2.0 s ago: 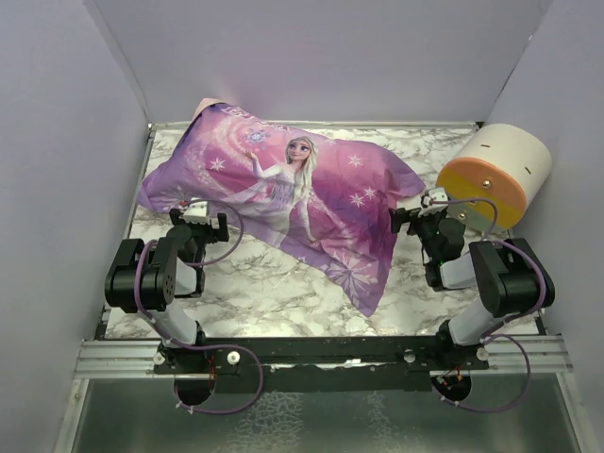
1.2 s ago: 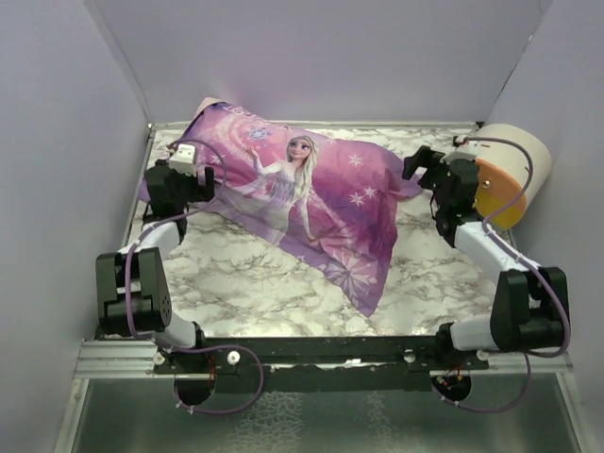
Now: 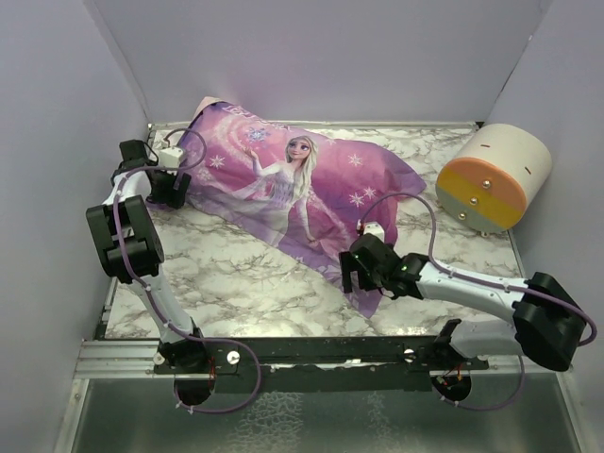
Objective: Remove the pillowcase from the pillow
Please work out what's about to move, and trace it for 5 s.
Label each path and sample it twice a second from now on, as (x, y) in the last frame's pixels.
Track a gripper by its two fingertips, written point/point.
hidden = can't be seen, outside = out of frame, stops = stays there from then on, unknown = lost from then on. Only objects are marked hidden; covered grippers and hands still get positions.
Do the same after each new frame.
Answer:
pink and purple pillowcase: (288, 193) (289, 189) (281, 191) (277, 212) (266, 256) (282, 244) (293, 224) (293, 224) (293, 224) (293, 224) (304, 241)
white pillow: hidden hidden hidden hidden (262, 271) (275, 245) (287, 215) (291, 215) (291, 215) (293, 215) (298, 239)
robot's left gripper: (160, 194)/(183, 203) (174, 206)/(175, 206) (152, 200)/(153, 200) (135, 199)/(135, 199) (97, 151)/(98, 151) (150, 172)/(162, 176) (142, 165)/(178, 180) (170, 197)/(192, 203) (175, 200)/(182, 202) (189, 208)/(189, 208) (201, 199)/(201, 199)
robot's right gripper: (344, 282)/(375, 276) (354, 272)/(355, 272) (373, 234)/(375, 234) (400, 221)/(402, 222) (409, 194)/(411, 194) (392, 176)/(393, 176) (360, 140)/(396, 143) (282, 190)/(316, 177) (241, 192)/(271, 175) (262, 159)/(287, 145) (279, 211)/(289, 205)

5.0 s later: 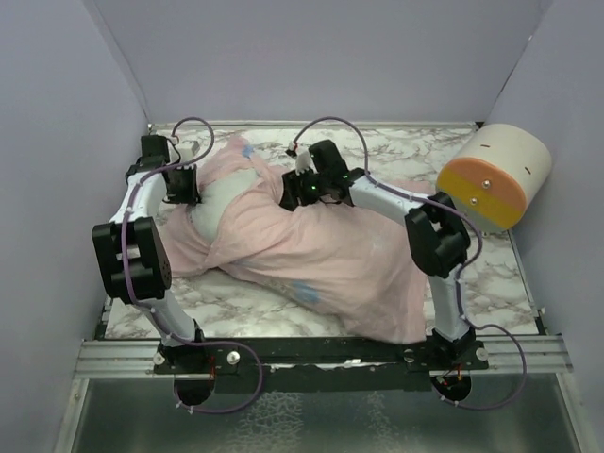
pink and purple pillowcase: (304, 242) (281, 259) (284, 259) (281, 235) (263, 147) (267, 117) (287, 144) (293, 154) (292, 152) (284, 146) (292, 151)
white pillow: (298, 240) (277, 247) (280, 247) (278, 224) (265, 144) (272, 128) (289, 155) (292, 164) (290, 162) (284, 153) (291, 158)
robot's left gripper: (200, 200)/(201, 200) (223, 112)/(223, 112) (244, 114)/(244, 114) (249, 94)/(250, 94) outside/(252, 0) (274, 101)/(275, 101) (286, 112)/(286, 113) (291, 118)/(292, 119) (294, 127)/(294, 127) (290, 125)/(291, 126) (278, 97)/(278, 98)
robot's right gripper: (279, 211)/(289, 205) (274, 190)/(294, 180) (265, 154)/(293, 146) (269, 148)/(270, 148) (277, 61)/(278, 61) (327, 170)/(328, 169) (335, 179)/(362, 158) (279, 188)/(305, 150) (271, 181)/(291, 139) (256, 161)/(264, 141) (281, 161)/(283, 159)

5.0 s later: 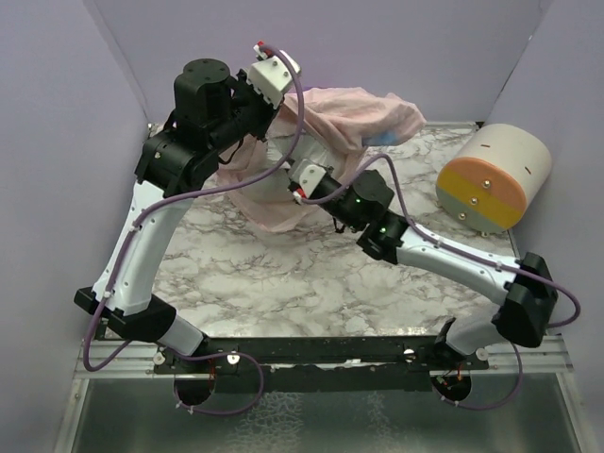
pink and purple pillowcase: (291, 151) (307, 154) (305, 142) (295, 112) (290, 115) (290, 116) (293, 121) (288, 134) (299, 157) (316, 184) (316, 183)
white pillow: (290, 158) (305, 162) (305, 152) (295, 124) (294, 125) (293, 126) (290, 133) (286, 145) (299, 166) (303, 181) (301, 170)
robot's left gripper: (279, 99)/(279, 100) (267, 84)/(267, 85) (221, 52)/(262, 86) (216, 72)/(261, 108) (239, 118)/(268, 155) (217, 98)/(249, 130) (202, 56)/(214, 63) (207, 37)/(214, 41) (244, 42)/(251, 48) (276, 107)/(292, 120) (210, 93)/(243, 104)
robot's right gripper: (279, 160)/(281, 158) (309, 160)/(311, 158) (312, 138)/(314, 137) (280, 104)/(282, 103) (278, 108)/(280, 107) (277, 108)/(279, 107) (281, 117)/(283, 116) (291, 143)/(292, 142) (316, 183)/(317, 181) (307, 198)/(308, 196) (305, 140)/(306, 138)

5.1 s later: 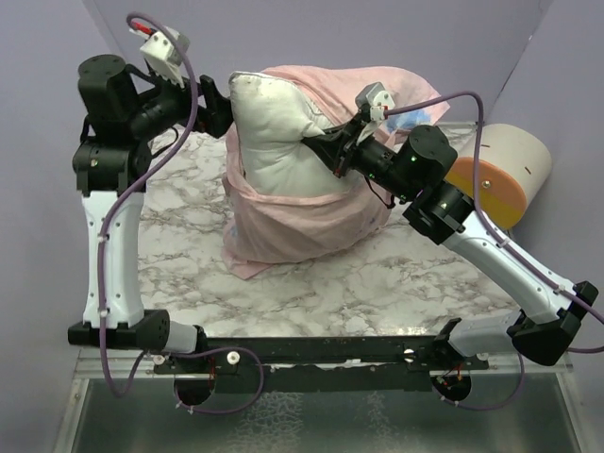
robot's left gripper: (208, 87)/(242, 104) (219, 101)/(250, 123) (249, 93)/(271, 110) (266, 105)/(268, 106) (255, 109)/(256, 110) (254, 112)/(256, 113) (252, 116)/(253, 117) (248, 129)/(249, 131) (245, 122)/(247, 124) (244, 118)/(246, 120) (242, 104)/(243, 105)
robot's right gripper: (305, 135)/(306, 134) (303, 133)/(304, 131) (283, 138)/(284, 136) (307, 122)/(329, 102) (362, 109)/(396, 102) (392, 95)/(394, 95) (429, 84)/(431, 84) (398, 100)/(424, 109) (404, 119)/(420, 135) (404, 120)/(411, 134) (405, 120)/(409, 128)

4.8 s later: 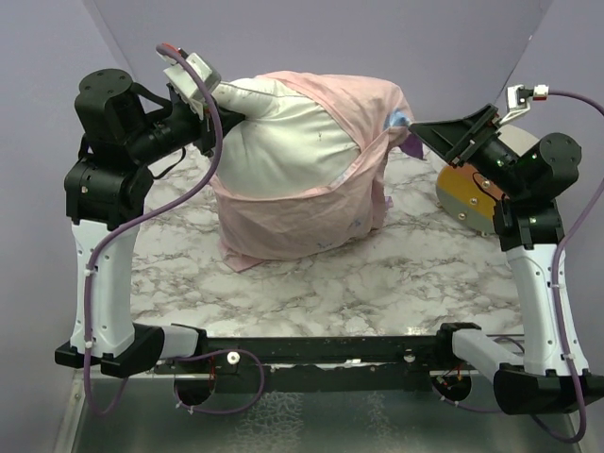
pink and purple pillowcase: (311, 175) (311, 172) (311, 169) (320, 176) (324, 176) (314, 184) (302, 216) (296, 214) (294, 209) stops
white pillow: (295, 162) (294, 158) (294, 157) (301, 166) (305, 168) (299, 167) (292, 198) (291, 191) (288, 185) (289, 185) (292, 180)
robot's left gripper: (240, 110)/(242, 112) (241, 104)/(242, 106) (242, 105)/(244, 107) (252, 144)/(253, 146) (257, 163)/(258, 166) (241, 155)/(242, 158) (234, 156)/(236, 158) (237, 142)/(239, 144) (237, 133)/(238, 136) (250, 144)/(252, 146) (266, 157)/(267, 159)
robot's right gripper: (411, 125)/(417, 133) (397, 104)/(401, 114) (407, 82)/(407, 83) (432, 71)/(433, 72) (437, 70)/(438, 71) (436, 104)/(437, 105) (433, 91)/(450, 107) (395, 148)/(409, 135) (369, 166)/(390, 152) (364, 142)/(387, 133) (374, 104)/(384, 103)

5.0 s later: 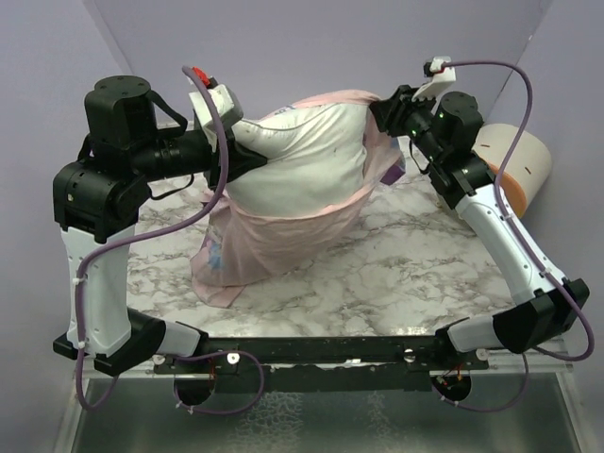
pink and purple pillowcase: (293, 206) (300, 197) (284, 201) (265, 205) (264, 216) (268, 223) (266, 220) (271, 216) (275, 215) (275, 212) (279, 200)
white pillow: (292, 180) (308, 174) (300, 169) (285, 153) (285, 163) (289, 174) (288, 174) (294, 167) (302, 161) (306, 153) (311, 145)
robot's left gripper: (266, 157)/(267, 159) (286, 194)/(286, 196) (268, 175)/(269, 178) (242, 78)/(244, 80) (255, 106)/(257, 108) (279, 124)/(280, 126) (280, 127)/(282, 130) (239, 121)/(265, 156) (219, 143)/(238, 176) (212, 161)/(228, 183) (209, 161)/(229, 190)
robot's right gripper: (374, 103)/(384, 102) (371, 67)/(377, 67) (367, 91)/(376, 92) (380, 94)/(411, 96) (378, 102)/(403, 76) (316, 150)/(320, 96) (286, 145)/(291, 122) (300, 108)/(301, 106) (313, 111)/(314, 109) (322, 100)/(324, 98) (332, 93)/(334, 91)

